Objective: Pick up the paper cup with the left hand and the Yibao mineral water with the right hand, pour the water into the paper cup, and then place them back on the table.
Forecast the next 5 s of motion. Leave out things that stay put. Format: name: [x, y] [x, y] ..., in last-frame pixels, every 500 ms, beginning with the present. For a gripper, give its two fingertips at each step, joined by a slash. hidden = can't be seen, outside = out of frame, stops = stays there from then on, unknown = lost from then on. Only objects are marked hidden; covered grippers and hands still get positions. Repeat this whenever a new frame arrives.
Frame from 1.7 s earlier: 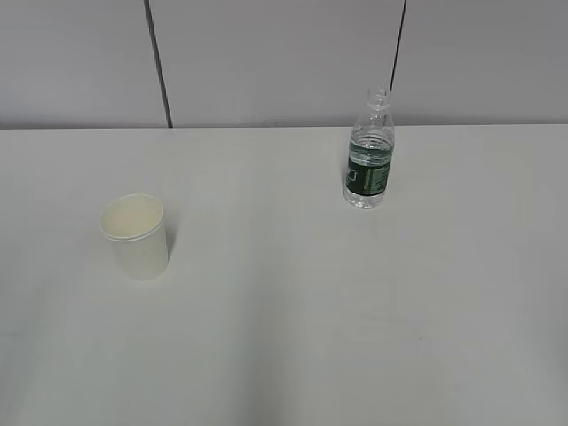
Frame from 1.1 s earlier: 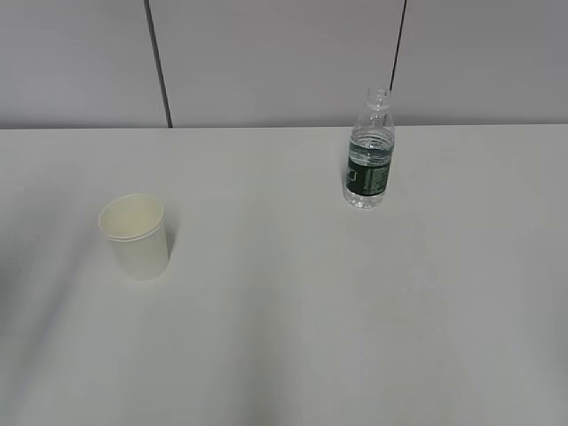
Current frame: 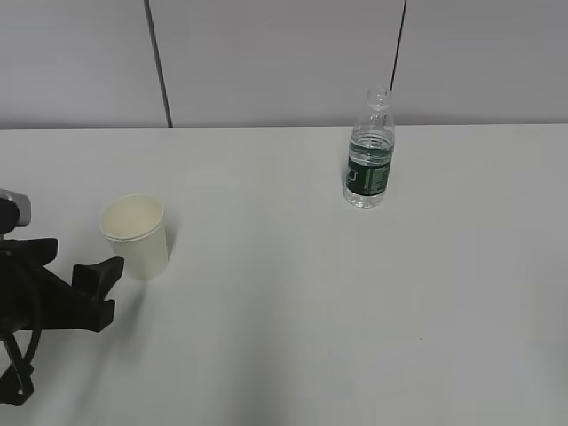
white paper cup: [135, 236] [135, 236] [135, 236] [135, 236] [135, 236] [134, 236] [133, 236] [139, 225] [149, 185] stops
robot's left gripper: [67, 252]/[111, 265] [79, 253]/[122, 264] [94, 250]/[143, 266] [110, 246]/[160, 259] [122, 245]/[170, 255] [121, 239]/[166, 246] [125, 239]/[161, 245] [143, 227]/[175, 235] [156, 189]/[188, 202] stops
robot's right gripper: outside outside outside outside outside outside outside outside outside outside [544, 154]/outside

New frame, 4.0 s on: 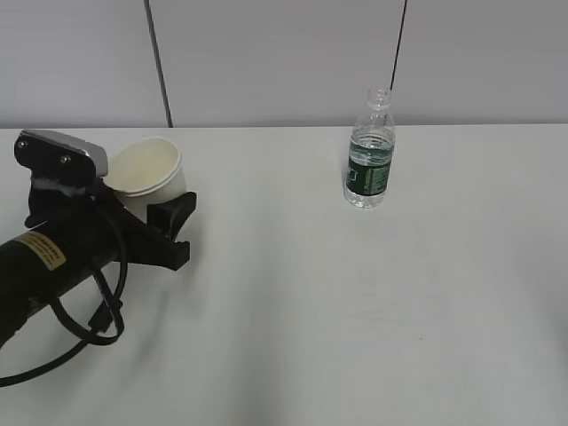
white paper cup: [149, 185] [151, 186] [152, 188] [154, 189] [154, 191] [154, 191] [154, 191] [154, 191] [157, 195] [164, 206] [172, 219]
clear water bottle with green label: [369, 152] [369, 152] [369, 152] [369, 152] [369, 152] [370, 152] [371, 152] [371, 152] [365, 152] [330, 152] [276, 150]
robot's left gripper: [156, 189]/[188, 202] [158, 189]/[190, 204] [159, 190]/[192, 205] [159, 193]/[191, 209] [159, 194]/[191, 210] [159, 195]/[191, 210] [159, 195]/[191, 211] [159, 195]/[191, 211] [159, 196]/[191, 211] [172, 213]/[202, 231] [176, 221]/[205, 239]
robot's right gripper: outside outside [544, 154]/outside [427, 180]/[471, 168] [369, 173]/[412, 163] [353, 166]/[393, 157] [343, 159]/[381, 152] [342, 162]/[375, 154] [346, 161]/[371, 155] [306, 137]/[330, 124] [239, 157]/[263, 138]

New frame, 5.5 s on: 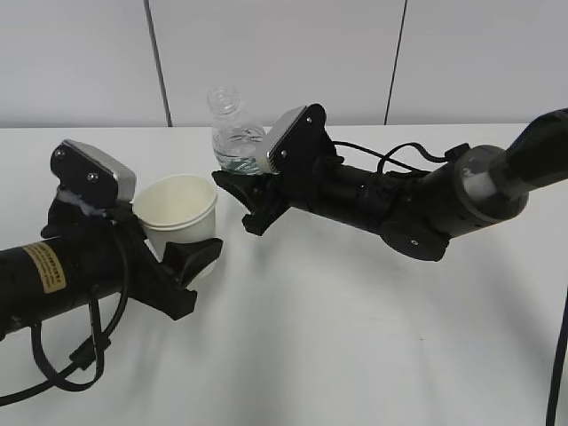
white paper cup: [179, 226] [182, 229] [188, 251] [188, 252] [187, 251] [184, 253] stops
robot's left gripper: [184, 226]/[212, 247] [188, 227]/[215, 248] [193, 251]/[218, 274] [192, 250]/[218, 273] [189, 248]/[216, 270] [187, 253]/[213, 275] stops
robot's right gripper: [222, 173]/[243, 146] [224, 175]/[240, 141] [226, 170]/[237, 133] [234, 162]/[242, 125] [240, 156]/[245, 121] [241, 156]/[244, 121] stops

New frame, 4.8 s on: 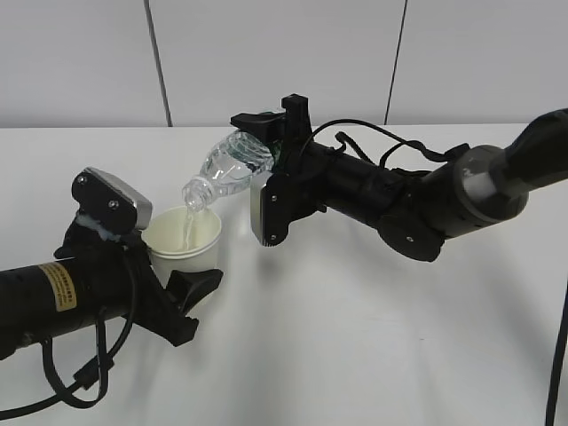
white paper cup: [184, 256] [184, 257] [183, 259] [182, 260] [181, 257] [181, 253] [166, 227] [143, 201] [134, 193] [149, 206] [151, 207]
clear water bottle with green label: [250, 152] [250, 152] [250, 152] [251, 151] [252, 148] [254, 144] [271, 120] [300, 122] [360, 158] [389, 173] [392, 171]
robot's left gripper: [186, 255]/[212, 277] [185, 256]/[211, 278] [184, 259]/[210, 281] [184, 259]/[210, 282] [184, 259]/[210, 282] [182, 253]/[209, 274] [172, 229]/[202, 246] [149, 203]/[181, 214] [136, 197]/[167, 206] [152, 210]/[181, 218] [154, 211]/[184, 219]
robot's right gripper: [243, 153]/[242, 119] [243, 153]/[242, 119] [243, 152]/[242, 119] [243, 151]/[242, 118] [243, 151]/[242, 118] [238, 146]/[247, 110] [249, 125]/[275, 102] [273, 130]/[302, 114] [334, 175]/[367, 167] [355, 188]/[389, 180] [356, 187]/[389, 180]

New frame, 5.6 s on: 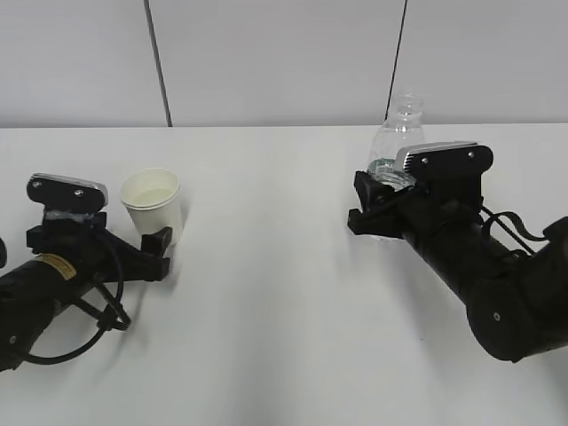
clear water bottle with green label: [395, 168] [397, 168] [387, 169] [372, 171] stops
robot's left gripper: [121, 224]/[164, 234] [84, 197]/[133, 204] [64, 182]/[115, 188] [66, 184]/[116, 191] [67, 185]/[116, 192] [64, 191]/[113, 199] [19, 252]/[69, 266] outside outside outside outside
robot's right gripper: [362, 181]/[397, 175] [372, 164]/[404, 163] [358, 181]/[388, 175] [343, 183]/[380, 175] [351, 204]/[393, 195] [368, 213]/[412, 201] [412, 239]/[459, 222] [564, 298]/outside outside outside outside

